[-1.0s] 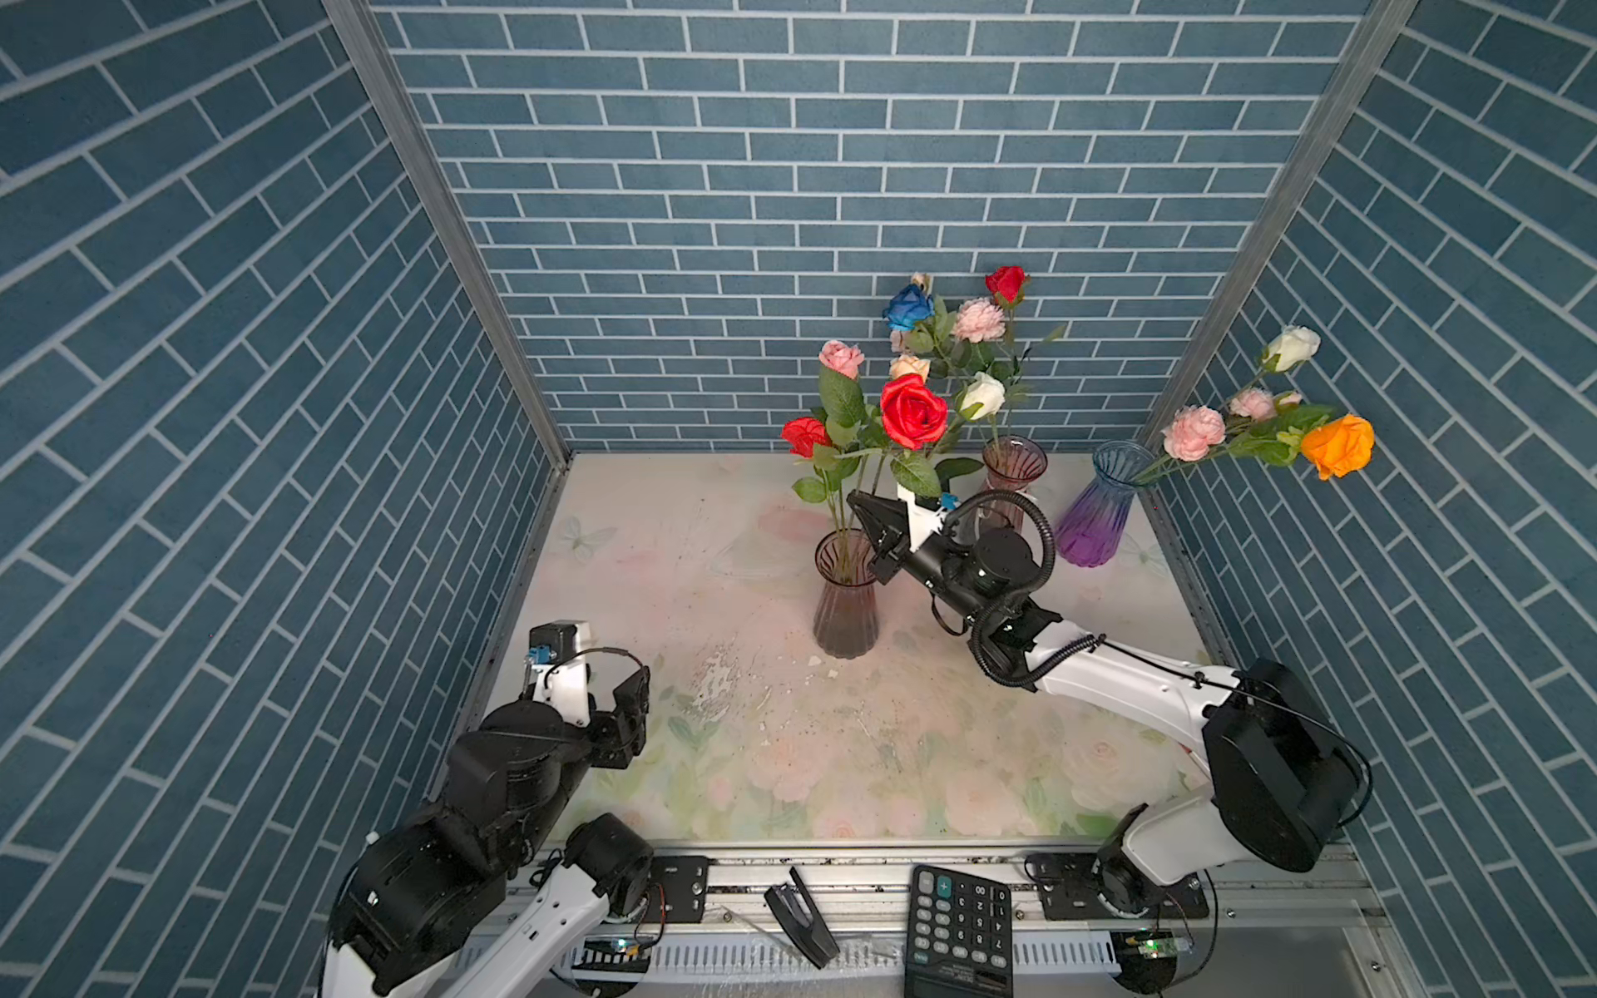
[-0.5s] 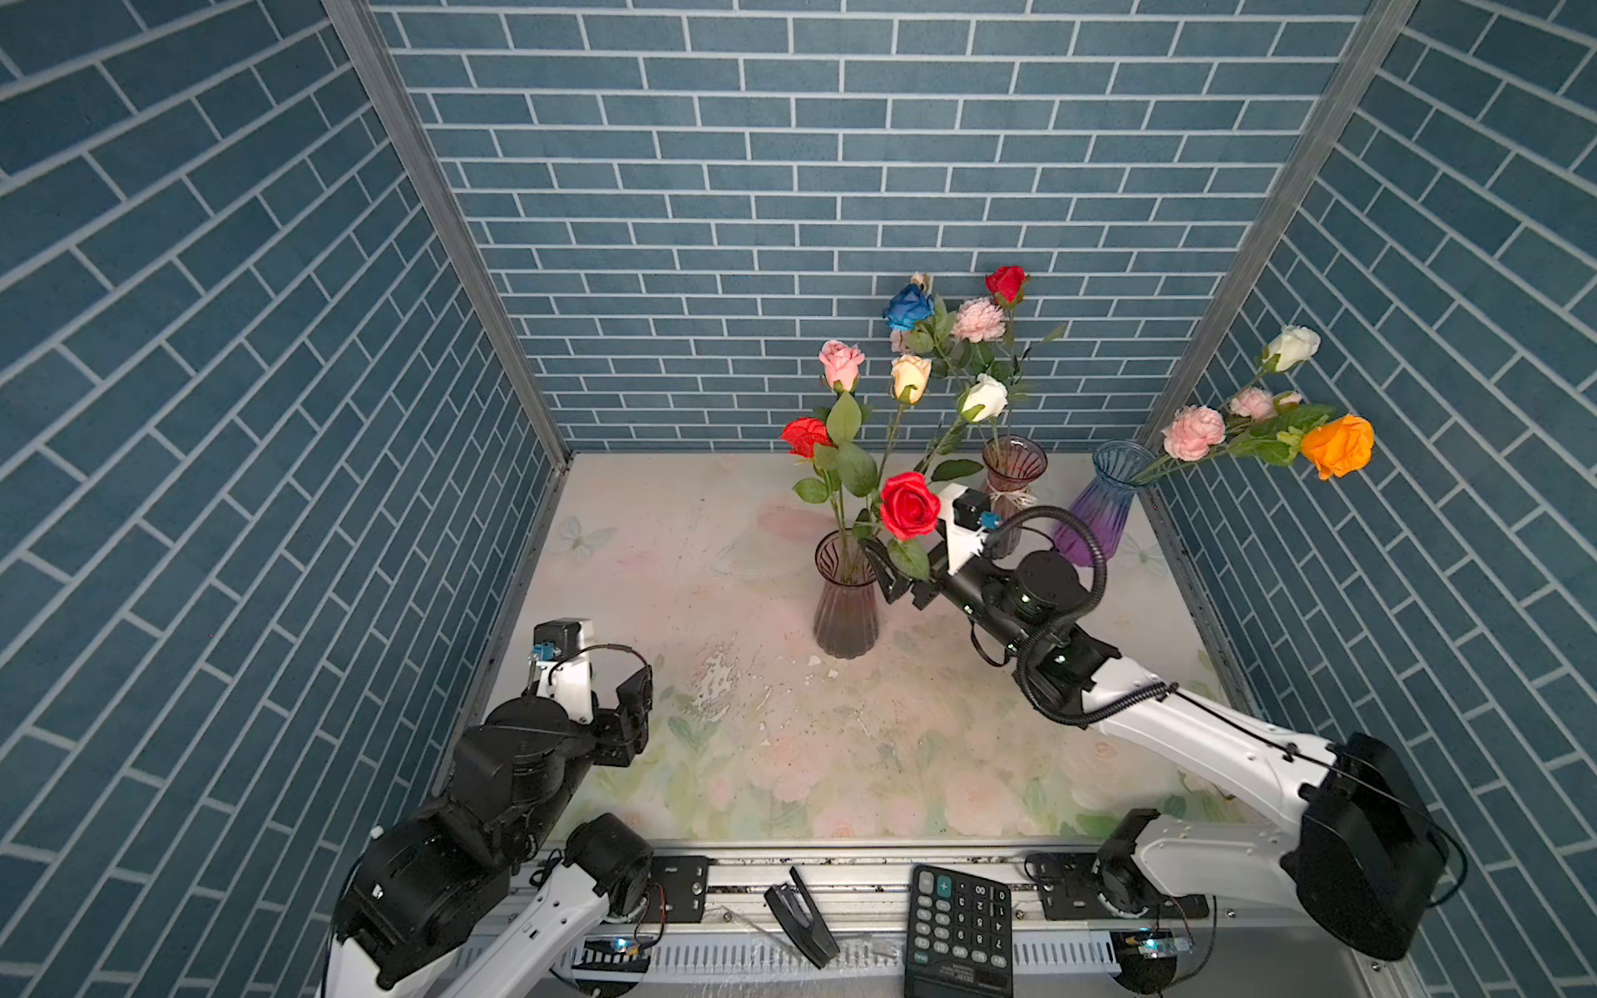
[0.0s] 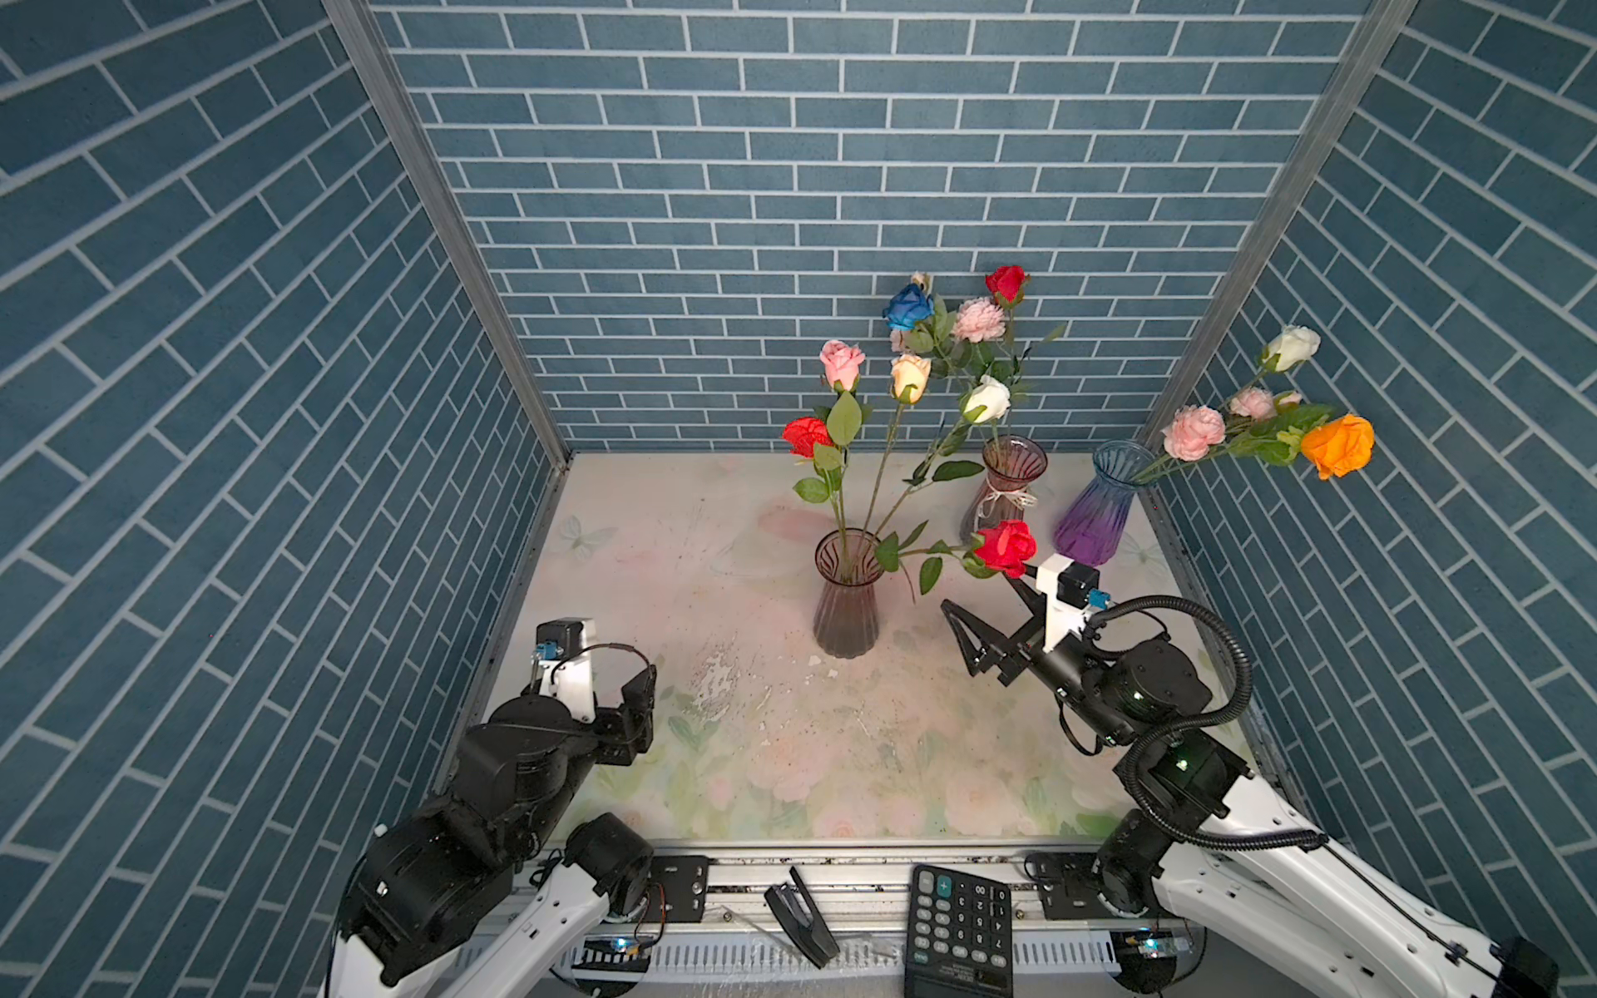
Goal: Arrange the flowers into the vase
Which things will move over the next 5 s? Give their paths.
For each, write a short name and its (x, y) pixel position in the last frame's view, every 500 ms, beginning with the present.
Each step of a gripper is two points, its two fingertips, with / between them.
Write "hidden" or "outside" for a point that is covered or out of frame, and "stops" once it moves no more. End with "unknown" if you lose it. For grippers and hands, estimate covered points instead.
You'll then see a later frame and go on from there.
large red rose with leafy stem: (953, 554) (958, 546) (958, 546) (958, 546) (955, 544) (937, 522) (902, 486) (867, 462) (847, 447) stops
smoky ribbed glass vase without ribbon: (846, 594) (846, 594) (846, 594) (846, 594) (846, 588) (833, 573) (803, 557) (774, 541) (758, 529) stops
small red rose with leafy stem: (818, 474) (818, 474) (818, 474) (818, 474) (823, 468) (809, 456) (767, 443) (733, 431) (715, 422) stops
pink rose with leafy stem: (841, 429) (841, 429) (841, 429) (841, 429) (848, 423) (833, 411) (785, 398) (748, 386) (730, 377) stops
cream rose with long stem: (891, 439) (891, 439) (891, 439) (891, 439) (896, 436) (880, 422) (835, 405) (795, 390) (774, 379) stops
white rose with leafy stem: (943, 452) (943, 452) (943, 452) (943, 452) (947, 450) (927, 437) (881, 414) (843, 395) (822, 384) stops
robot's right gripper: (945, 602)/(995, 561) (951, 664)/(994, 658) (898, 672)/(945, 667) (838, 658)/(886, 630) (831, 620)/(880, 601) (814, 599)/(858, 579) (785, 589)/(825, 564) (758, 572)/(796, 546) (741, 561)/(778, 535) (749, 577)/(788, 550) (785, 615)/(826, 584)

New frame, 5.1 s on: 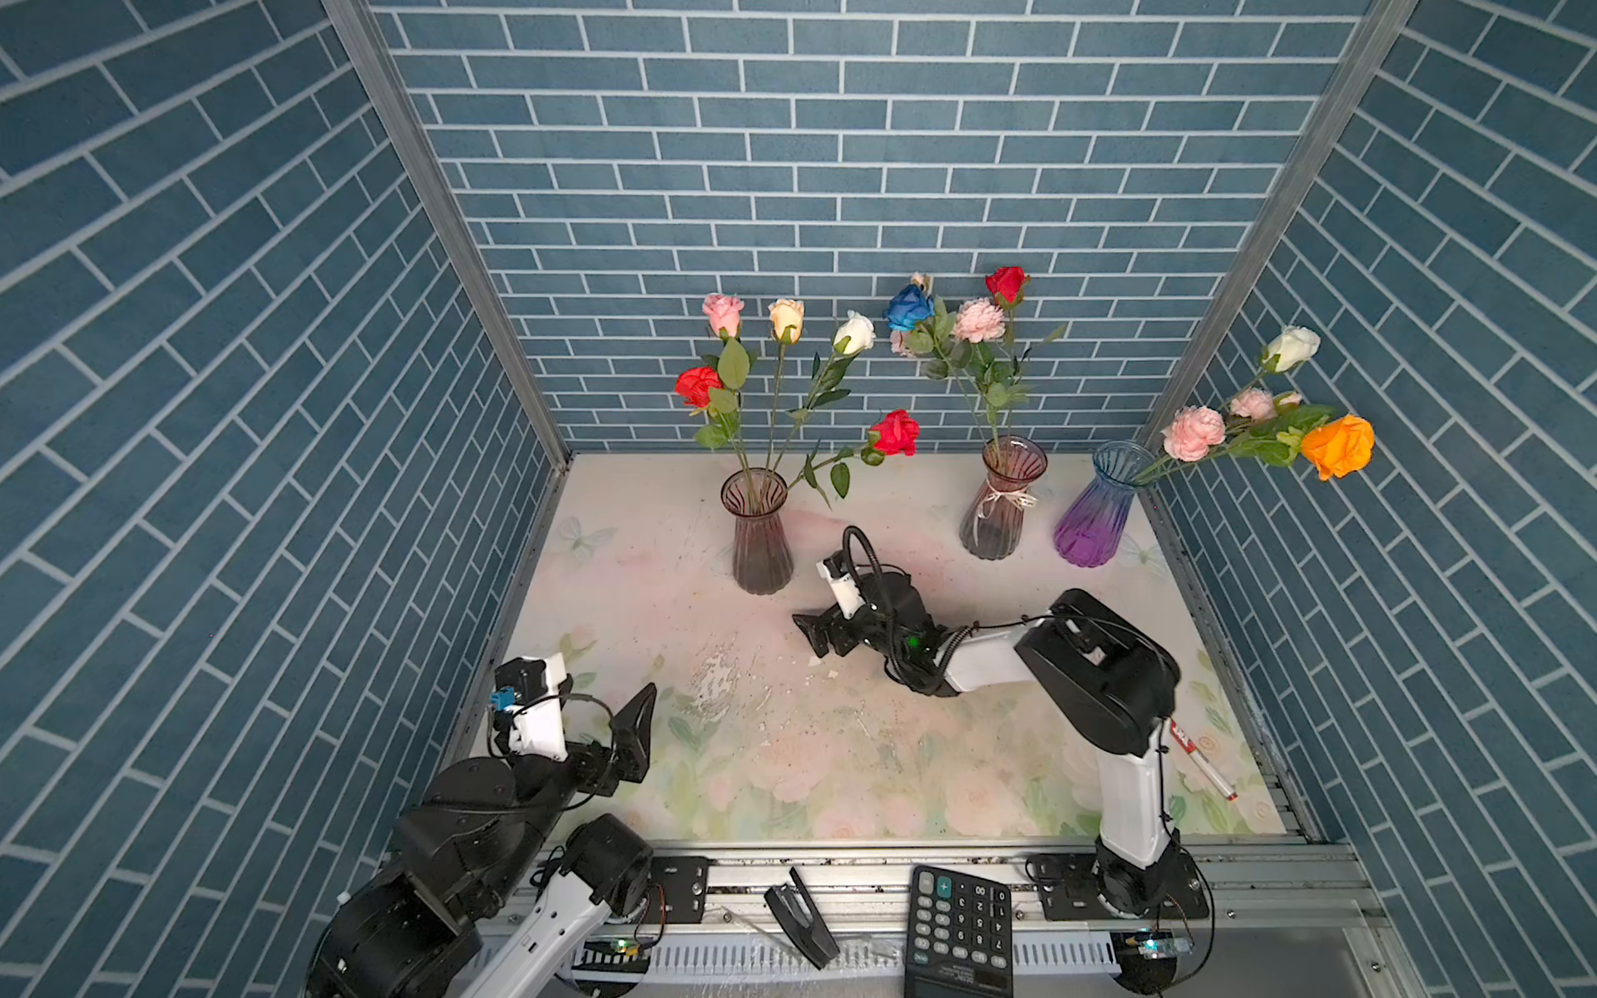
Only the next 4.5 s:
robot's left gripper: (577, 677)/(655, 687) (608, 672)/(684, 680) (620, 616)/(697, 615) (593, 590)/(668, 586) (567, 633)/(636, 618) (605, 597)/(670, 592) (618, 568)/(680, 566) (623, 578)/(684, 578) (623, 578)/(684, 578) unknown
robot's right gripper: (794, 617)/(834, 585) (969, 570)/(1035, 547) (1060, 625)/(1128, 625) (1068, 589)/(1131, 597) (1066, 586)/(1129, 593) (1063, 590)/(1125, 597) (1061, 593)/(1122, 599) (1061, 590)/(1122, 596) (1058, 580)/(1118, 584) unknown

